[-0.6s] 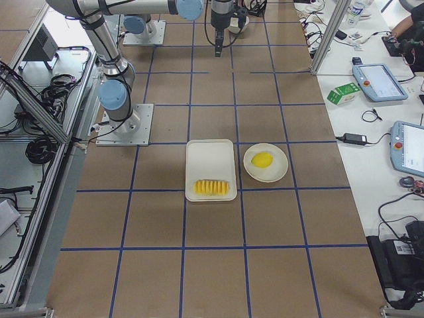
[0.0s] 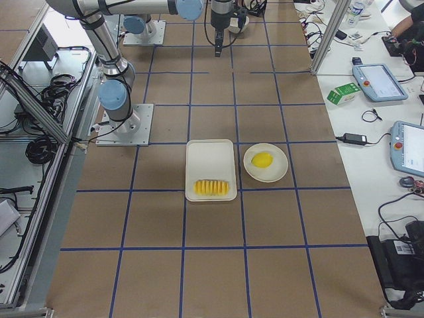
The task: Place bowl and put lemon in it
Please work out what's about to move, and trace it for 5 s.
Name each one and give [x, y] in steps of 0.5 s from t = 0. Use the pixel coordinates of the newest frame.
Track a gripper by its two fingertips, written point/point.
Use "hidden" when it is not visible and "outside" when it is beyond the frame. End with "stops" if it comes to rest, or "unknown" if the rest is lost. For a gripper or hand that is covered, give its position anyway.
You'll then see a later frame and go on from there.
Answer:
white bowl: [237, 24] [237, 24] [237, 24] [237, 24] [237, 24] [237, 24] [238, 33] [238, 43] [238, 52] [237, 58] [235, 64]
yellow lemon: [262, 160] [262, 160] [262, 160] [262, 160] [262, 160] [262, 160] [262, 160] [262, 160] [262, 160] [256, 146] [250, 133]
right gripper: [218, 56]/[218, 52] [222, 63]/[222, 58] [225, 70]/[225, 64] [237, 91]/[237, 86] [251, 123]/[252, 117] [259, 147]/[260, 140] [261, 154]/[262, 146] [263, 160]/[263, 151] [265, 167]/[264, 157] [259, 153]/[259, 144] [252, 138]/[253, 130]
left gripper: outside outside outside outside [237, 21]/[237, 17] [237, 22]/[237, 19] [237, 30]/[237, 27] [238, 39]/[238, 36] [238, 47]/[238, 45] [236, 53]/[236, 51] [234, 60]/[234, 56]

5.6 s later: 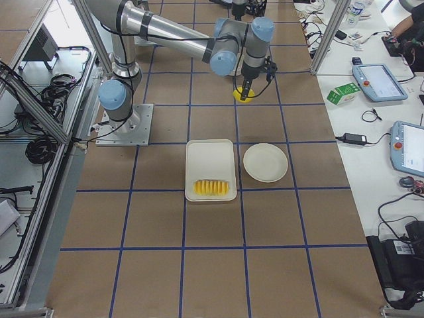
yellow lemon: [243, 95] [240, 78] [236, 62] [234, 55] [234, 59] [234, 60] [234, 61] stops
right gripper: [243, 100]/[245, 93] [240, 83]/[241, 76] [236, 66]/[237, 60] [234, 59]/[235, 53] [233, 62]/[235, 56] [233, 64]/[235, 57] [235, 64]/[236, 57] [237, 63]/[237, 57] [236, 63]/[236, 57] [226, 61]/[226, 56] [224, 59]/[224, 54]

